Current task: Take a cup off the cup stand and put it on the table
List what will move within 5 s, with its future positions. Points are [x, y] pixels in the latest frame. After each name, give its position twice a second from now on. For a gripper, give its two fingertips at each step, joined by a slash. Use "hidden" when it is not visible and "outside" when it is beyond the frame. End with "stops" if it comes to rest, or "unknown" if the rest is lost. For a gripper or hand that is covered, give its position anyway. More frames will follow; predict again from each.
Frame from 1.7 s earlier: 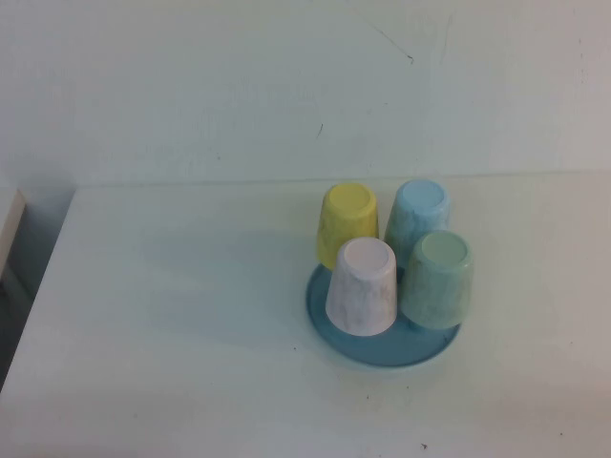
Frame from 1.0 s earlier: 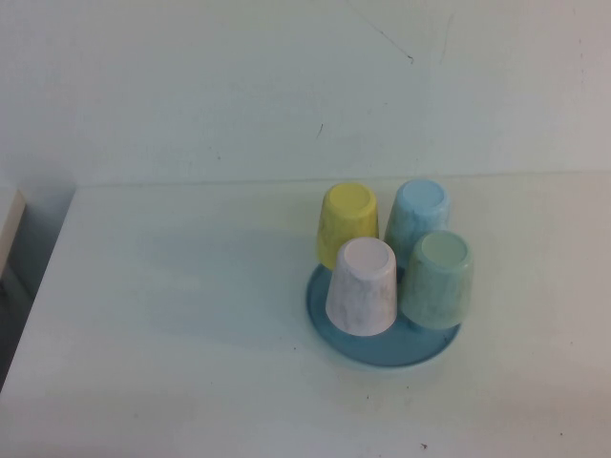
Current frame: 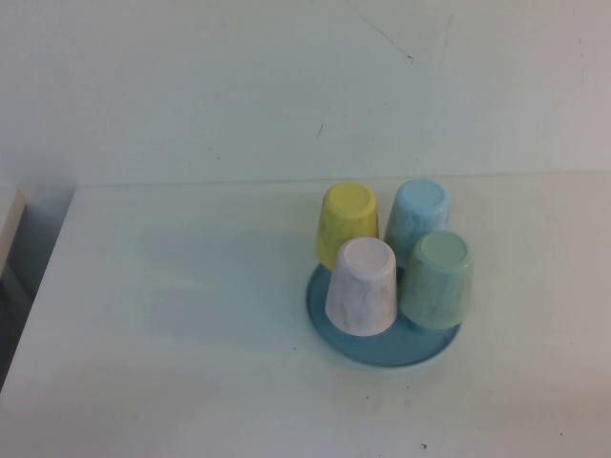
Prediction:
pale pink cup: [362, 287] [362, 287] [362, 287] [362, 287] [362, 287] [362, 287] [361, 283] [355, 261] [348, 256] [339, 276] [342, 285]
robot's left gripper: outside outside [97, 332]/[97, 332] [176, 200]/[176, 200] [320, 241]/[327, 246] [335, 233]/[391, 266] [337, 258]/[391, 291] [342, 257]/[388, 284] [326, 189]/[379, 220] [296, 182]/[356, 214] [293, 356]/[360, 374]

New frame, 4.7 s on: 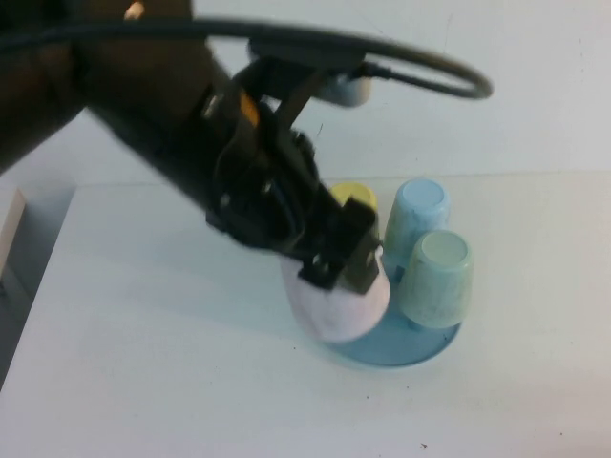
pale pink cup: [335, 284] [346, 285] [357, 285] [368, 285] [380, 237] [389, 225] [387, 204] [382, 199] [376, 193] stops
robot's left gripper: [298, 246]/[360, 275] [318, 383]/[382, 386] [342, 390]/[369, 365] [343, 294]/[371, 265] [358, 255]/[385, 214] [362, 231]/[388, 186] [359, 219]/[385, 174] [352, 207]/[378, 163] [350, 201]/[378, 163] [349, 208]/[385, 171] [294, 189]/[314, 147]
robot's right gripper: outside outside outside outside [554, 390]/[569, 352] [460, 290]/[464, 264] [397, 230]/[400, 202] [375, 227]/[375, 224] [375, 226]/[375, 223] [372, 226]/[372, 224] [375, 220]/[375, 218]

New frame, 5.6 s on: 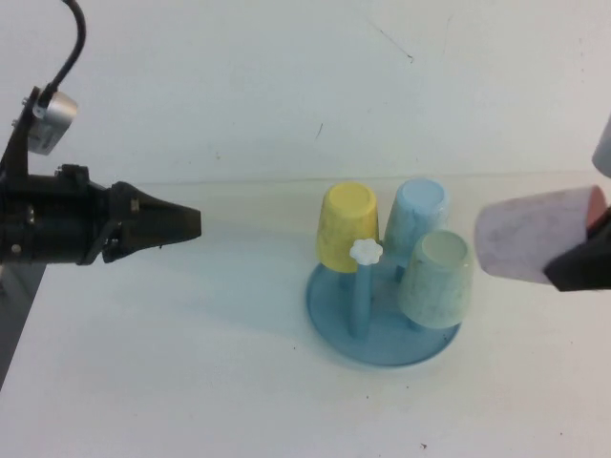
pale pink cup: [541, 236] [609, 291] [608, 333] [607, 342] stops
robot's left gripper: [203, 225]/[204, 225] [173, 263]/[173, 263] [170, 270]/[170, 270] [164, 269]/[164, 269] [142, 268]/[142, 268] [53, 305]/[53, 305] [48, 378]/[48, 378] [89, 426]/[89, 426] [98, 439]/[98, 439] stops
robot's right gripper: [543, 275]/[544, 273] outside outside [596, 335]/outside outside outside outside outside outside outside outside

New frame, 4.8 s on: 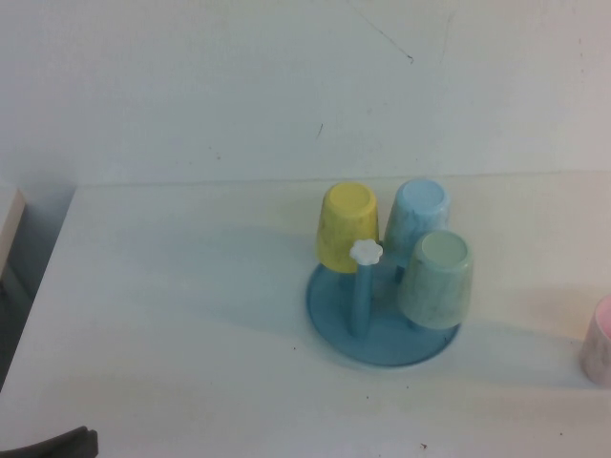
robot's left gripper: [98, 439]/[98, 439] [98, 439]/[98, 439] [98, 439]/[98, 439] [98, 439]/[98, 439] [98, 439]/[98, 439] [98, 439]/[98, 439] [98, 439]/[98, 439] [98, 439]/[98, 439] [55, 444]/[55, 444] outside outside

